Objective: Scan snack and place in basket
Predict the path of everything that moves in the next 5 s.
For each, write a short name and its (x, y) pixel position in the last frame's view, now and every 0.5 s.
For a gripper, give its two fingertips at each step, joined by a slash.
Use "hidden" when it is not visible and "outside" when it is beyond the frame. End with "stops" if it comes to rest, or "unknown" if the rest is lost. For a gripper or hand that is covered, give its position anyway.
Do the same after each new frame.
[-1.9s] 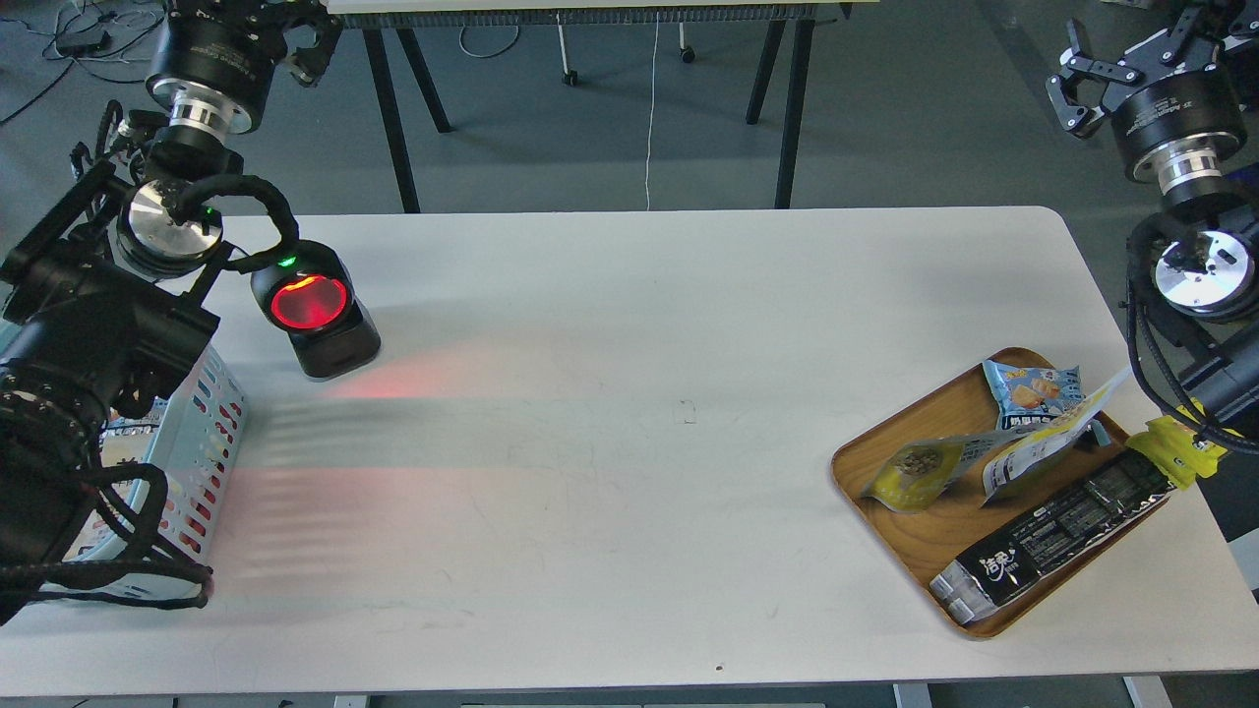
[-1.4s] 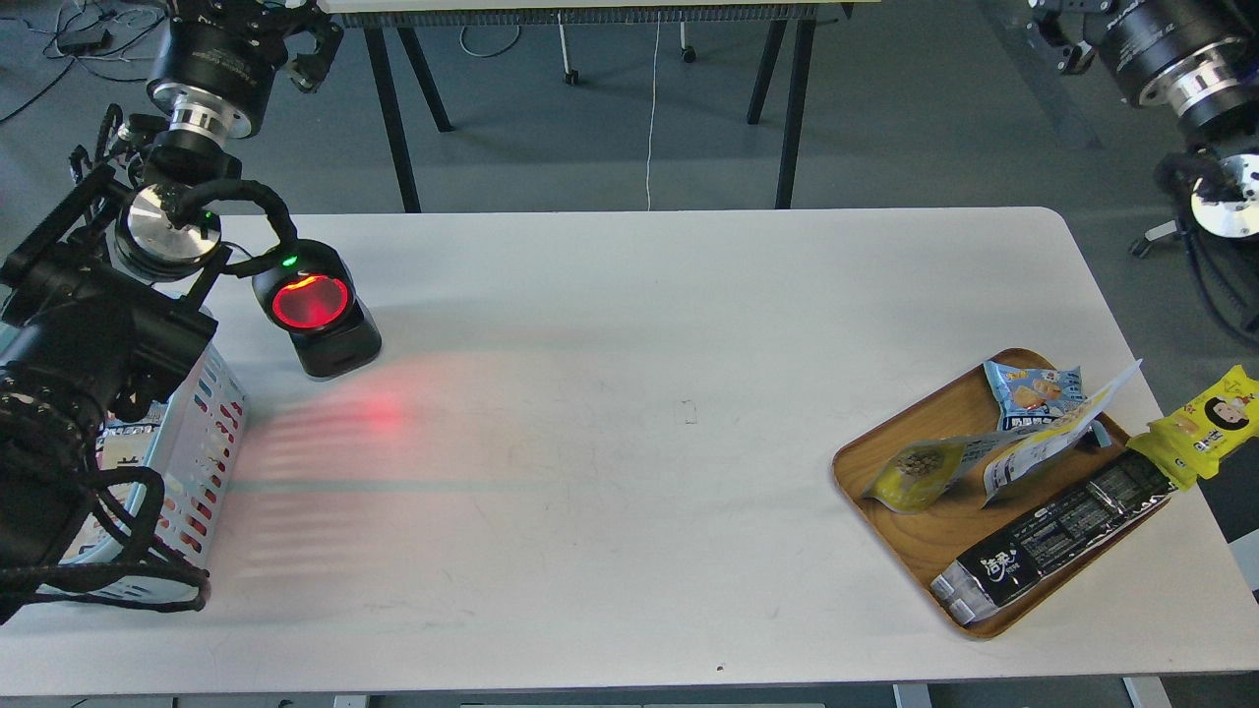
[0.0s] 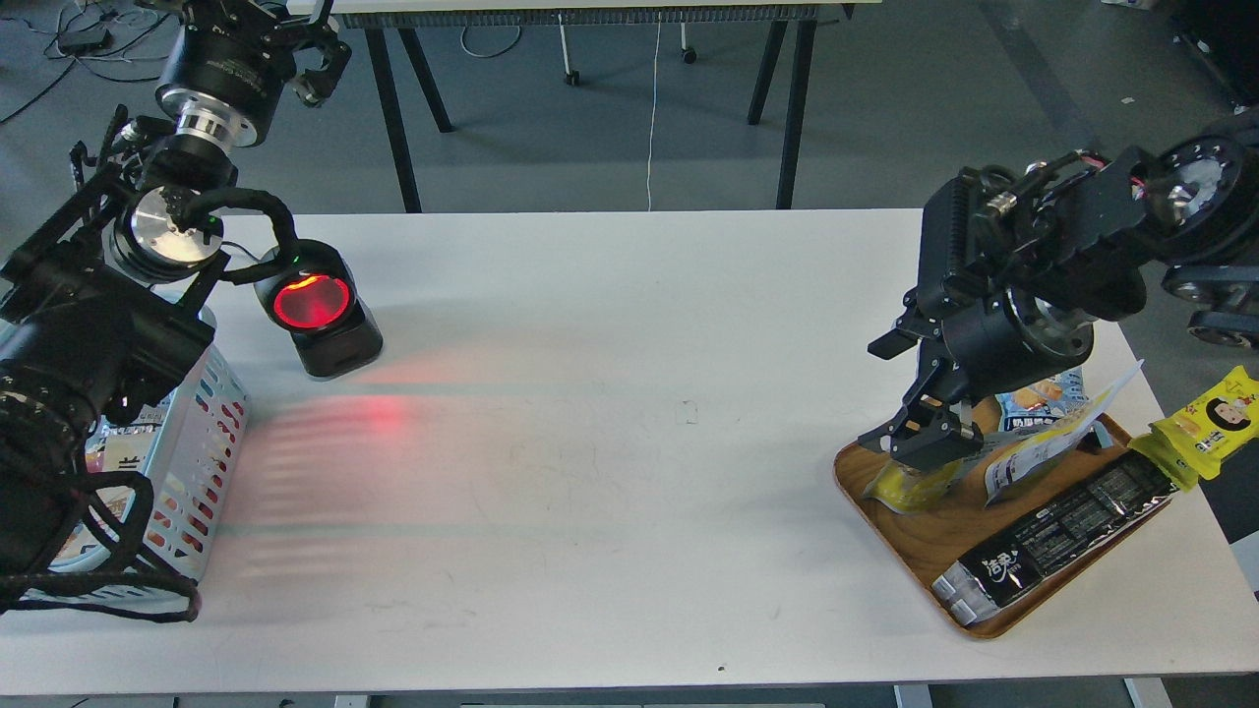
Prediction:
yellow and white snack pouch: (929, 470) (929, 470) (924, 464) (919, 455) (828, 389) (705, 360) (624, 381) (597, 413) (592, 431) (609, 434) (616, 435)
robot's left gripper: outside/(342, 4) outside/(332, 3) outside/(329, 2) outside/(325, 1) outside outside outside outside outside outside outside
robot's right gripper: (870, 439)/(880, 356) (945, 471)/(945, 422) (946, 453)/(946, 435) (950, 422)/(950, 422) (851, 332)/(851, 332) (715, 317)/(715, 317) (646, 346)/(646, 346) (617, 382)/(617, 381) (614, 408)/(615, 385) (582, 337)/(597, 259) (685, 97)/(739, 84)

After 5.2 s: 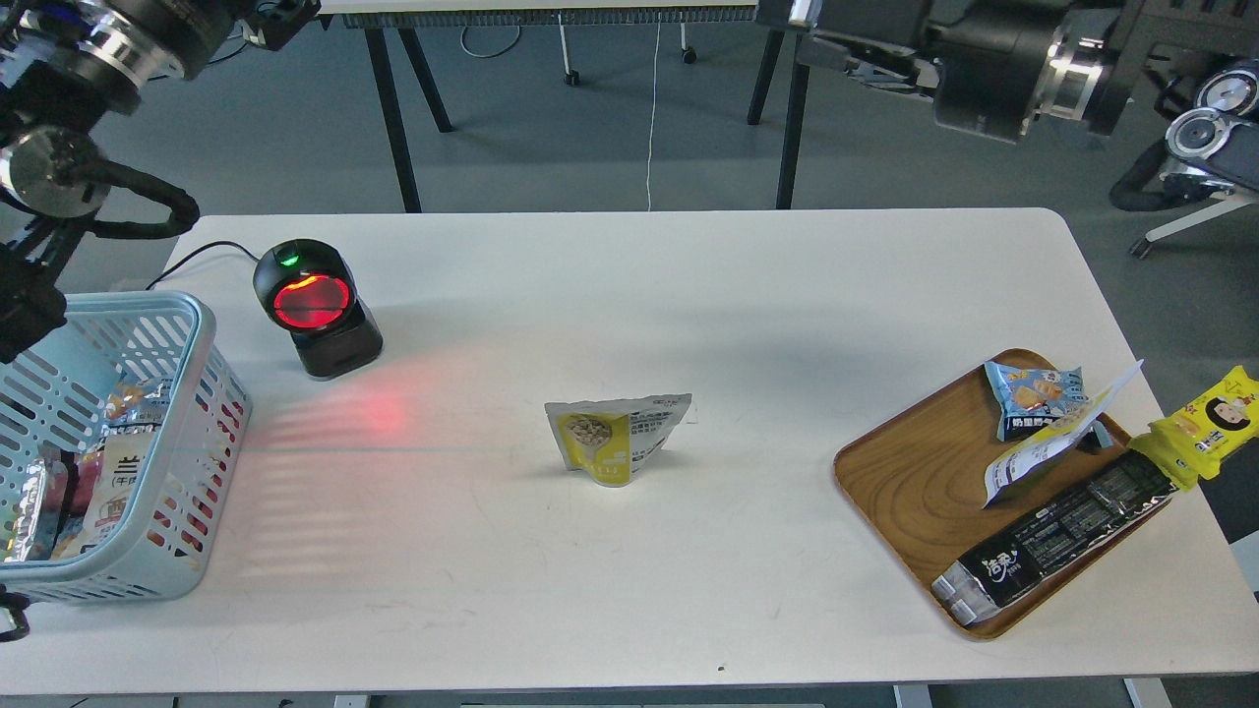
yellow and white snack pouch: (616, 435) (616, 435) (616, 435) (616, 435) (616, 435) (618, 436) (576, 424) (435, 381) (390, 371) (372, 368) (372, 362)
robot's left gripper: outside outside (699, 246)/(648, 187) (640, 422)/(612, 351) (632, 432)/(611, 378) (618, 400)/(617, 397) (597, 389)/(597, 389) (411, 333)/(411, 332) (374, 324)/(374, 323) (355, 321)/(355, 321) (356, 321)/(356, 320)
robot's right gripper: outside/(800, 38) outside outside/(976, 63) (1033, 4)/(947, 81) (1044, 0)/(957, 78) outside/(1006, 53) outside/(1016, 51) outside/(1025, 36) outside/(1029, 24) stops

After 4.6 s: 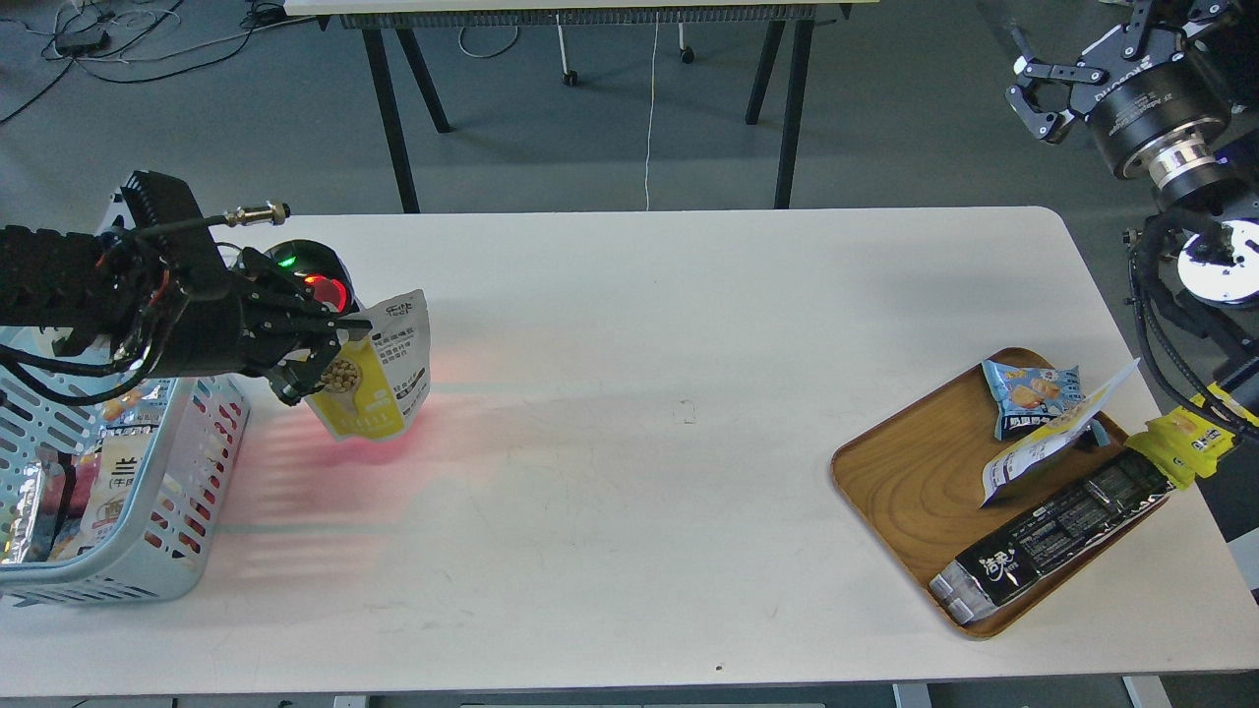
yellow and white snack pouch: (370, 366) (373, 360) (377, 354) (369, 331) (363, 328) (399, 350) (405, 359) (397, 356) (211, 296) (63, 289) (56, 366)
robot's left gripper: (355, 321)/(354, 321) (359, 321)/(359, 321) (364, 317)/(363, 317) (350, 279)/(350, 278) (347, 283)/(347, 283) (390, 306)/(390, 306) (406, 327)/(406, 326) (378, 308)/(378, 306) (191, 201)/(190, 199) (7, 292)/(6, 290) outside
robot's right gripper: outside/(1023, 20) outside/(1025, 18) outside/(1028, 14) outside/(1031, 10) outside/(1033, 7) outside/(1042, 3) outside outside outside outside outside

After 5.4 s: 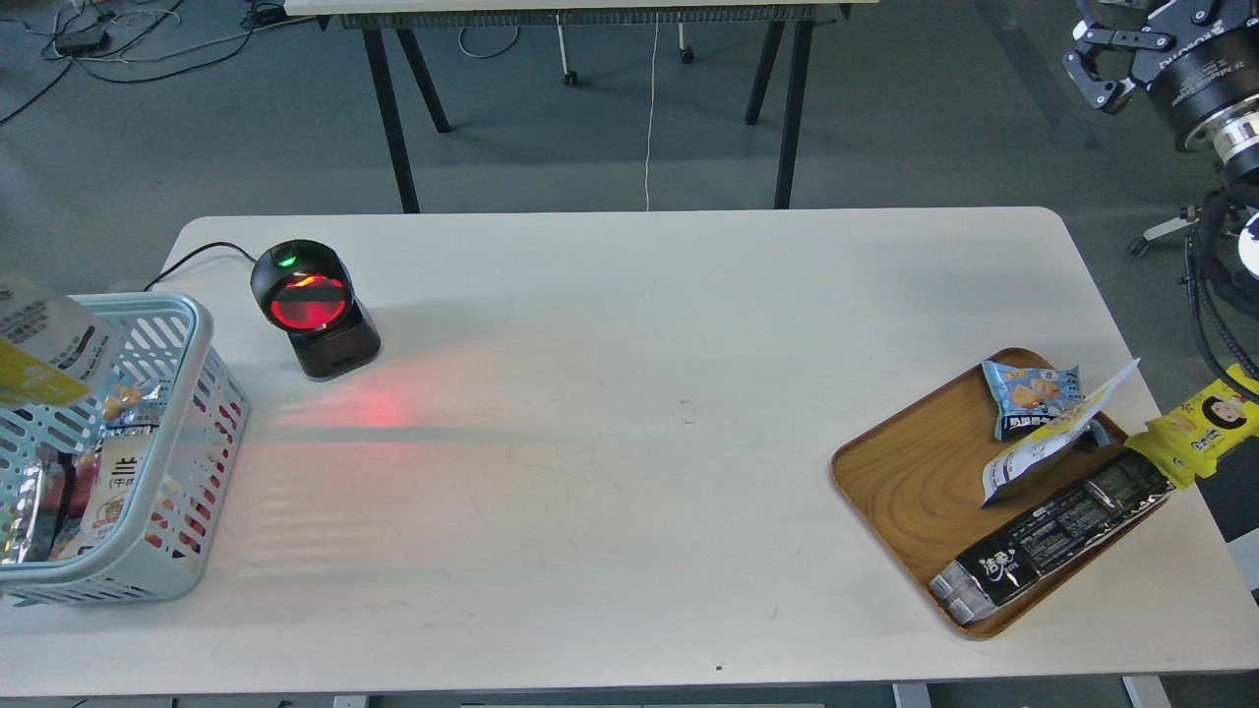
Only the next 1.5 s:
yellow and white snack pouch: (31, 346) (37, 434) (34, 451) (35, 449)
robot's left gripper: outside outside (81, 153)/outside outside

